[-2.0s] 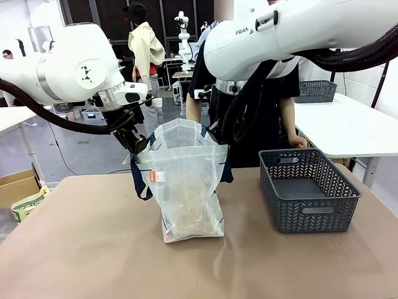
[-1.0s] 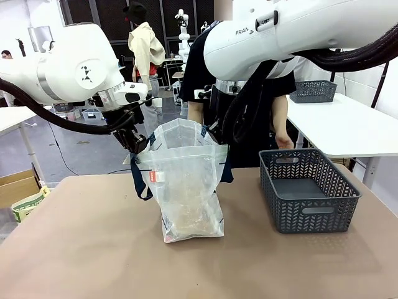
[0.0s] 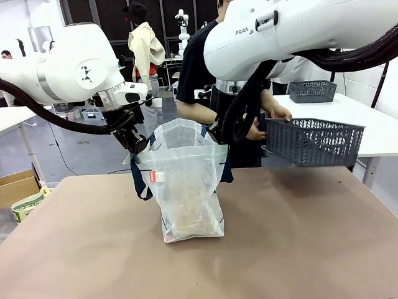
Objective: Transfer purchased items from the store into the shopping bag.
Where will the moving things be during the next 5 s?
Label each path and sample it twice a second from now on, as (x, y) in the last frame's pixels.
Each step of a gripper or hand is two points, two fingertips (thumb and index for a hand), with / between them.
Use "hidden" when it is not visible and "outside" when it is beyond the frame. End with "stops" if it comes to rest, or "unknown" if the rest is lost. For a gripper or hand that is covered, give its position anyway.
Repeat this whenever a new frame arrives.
dark gray plastic basket: (313, 142) (326, 132) (340, 122) (353, 111) (357, 113) stops
hand on the left: (260, 122)/(267, 134) (289, 117)/(296, 126) (317, 112)/(325, 118) (346, 107)/(354, 110) (352, 107)/(361, 112) (341, 107)/(347, 111) (281, 137)/(280, 143) (282, 148)/(282, 154) (278, 148)/(279, 154) (273, 161)/(269, 166) (275, 161)/(272, 166)
hand on the right: (288, 120)/(292, 118) (299, 115)/(303, 116) (310, 111)/(315, 114) (321, 106)/(327, 112) (324, 109)/(330, 117) (320, 101)/(320, 109) (285, 107)/(280, 115) outside outside (289, 88)/(288, 97) (297, 85)/(295, 95)
robot's left gripper: (141, 162)/(140, 162) (141, 162)/(140, 162) (141, 162)/(140, 162) (143, 163)/(138, 161) (147, 163)/(134, 157) (148, 164)/(135, 159) (145, 162)/(140, 160) (145, 160)/(144, 159) (150, 158)/(150, 158) (164, 154)/(164, 154) (168, 154)/(168, 154)
robot's right gripper: (223, 155)/(222, 155) (223, 155)/(222, 155) (223, 155)/(222, 155) (226, 154)/(218, 156) (232, 149)/(211, 155) (222, 153)/(205, 157) (217, 155)/(211, 157) (214, 156)/(213, 156) (209, 156)/(208, 156) (194, 158)/(193, 158) (190, 159)/(189, 159)

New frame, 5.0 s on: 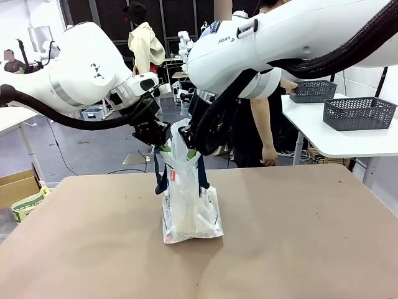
dark gray plastic basket: (313, 92) (323, 96) (334, 99) (337, 102) stops
hand on the left: (275, 161)/(272, 166) (275, 160)/(271, 165) (274, 160)/(270, 165) (272, 160)/(267, 165) (268, 161)/(263, 167) (266, 163)/(261, 168) (265, 161)/(261, 166) (268, 161)/(264, 166) (272, 161)/(268, 166) stops
hand on the right: (297, 85)/(295, 95) (307, 89)/(304, 98) (316, 93)/(312, 101) (319, 94)/(315, 105) (310, 93)/(302, 102) outside outside outside outside outside outside
robot's left gripper: (168, 154)/(168, 154) (172, 154)/(172, 154) (176, 153)/(176, 153) (177, 153)/(177, 153) (177, 153)/(177, 153) (178, 154)/(177, 154) (178, 153)/(177, 154) (181, 148)/(172, 153) (184, 140)/(167, 151) (187, 135)/(166, 149) (188, 136)/(166, 150)
robot's right gripper: (190, 159)/(189, 159) (185, 160)/(184, 160) (179, 162)/(178, 162) (179, 161)/(179, 161) (179, 161)/(179, 161) (179, 161)/(178, 161) (178, 161)/(178, 161) (177, 161)/(177, 161) (177, 160)/(176, 160) (176, 159)/(175, 159) (178, 156)/(169, 157)

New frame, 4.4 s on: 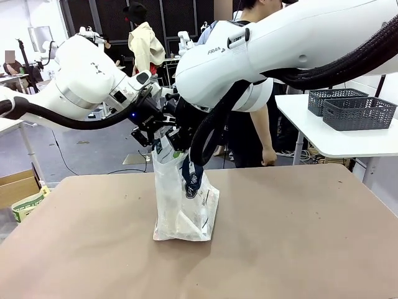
robot's left gripper: (186, 135)/(165, 150) (188, 135)/(167, 150) (188, 135)/(166, 149) (189, 133)/(167, 146) (191, 130)/(168, 143) (193, 131)/(166, 139) (203, 137)/(176, 144) (203, 141)/(175, 146) (202, 150)/(174, 153) (192, 152)/(176, 152) (184, 150)/(182, 150)
robot's right gripper: (176, 159)/(175, 159) (177, 158)/(171, 159) (185, 149)/(165, 151) (190, 140)/(163, 142) (200, 134)/(173, 135) (223, 140)/(197, 140) (236, 152)/(212, 152) (241, 151)/(217, 149) stops

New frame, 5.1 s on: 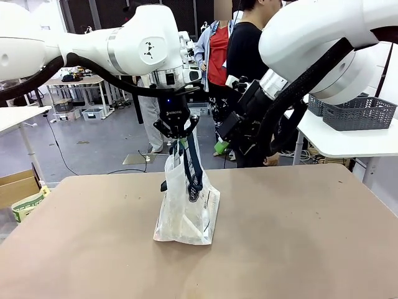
white translucent shopping bag: (186, 189) (186, 189) (186, 189) (186, 189) (185, 185) (164, 163) (124, 153) (96, 164) (87, 180) (81, 190) (81, 191)
robot's left gripper: (183, 149)/(182, 149) (182, 149)/(182, 149) (183, 150)/(182, 150) (183, 150)/(183, 150) (182, 148)/(181, 148) (153, 121)/(153, 121) (115, 115)/(114, 115) (85, 130)/(84, 130) (74, 153)/(74, 153) (69, 156)/(69, 156) (69, 159)/(68, 159)

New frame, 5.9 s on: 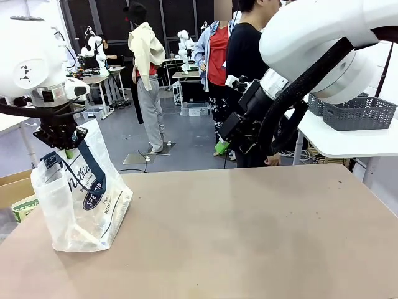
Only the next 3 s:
robot's left gripper: (69, 158)/(68, 158) (74, 156)/(61, 155) (79, 148)/(52, 147) (76, 136)/(48, 134) (74, 121)/(58, 118) (74, 110)/(64, 105) (74, 112)/(64, 107)

